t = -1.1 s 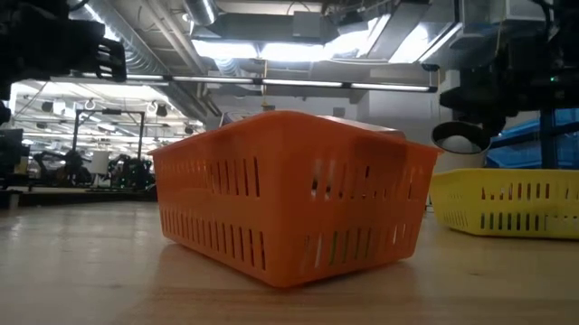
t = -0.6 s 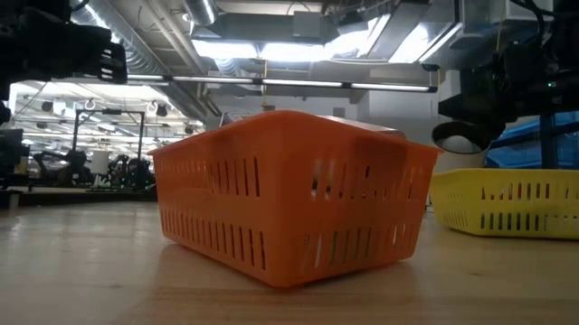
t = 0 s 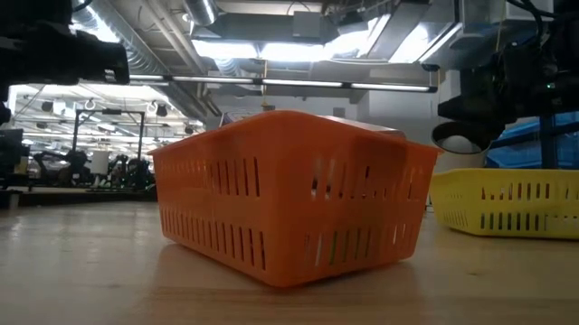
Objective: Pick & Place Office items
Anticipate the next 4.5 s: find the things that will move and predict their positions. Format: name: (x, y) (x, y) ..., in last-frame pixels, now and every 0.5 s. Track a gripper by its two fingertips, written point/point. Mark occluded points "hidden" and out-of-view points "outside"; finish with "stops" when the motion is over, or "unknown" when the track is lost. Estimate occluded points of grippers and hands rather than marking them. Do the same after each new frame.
robot's left gripper: (115, 44)/(114, 44) (132, 71)/(131, 71) stops
robot's right gripper: (437, 113)/(437, 117) (435, 128)/(435, 131) stops

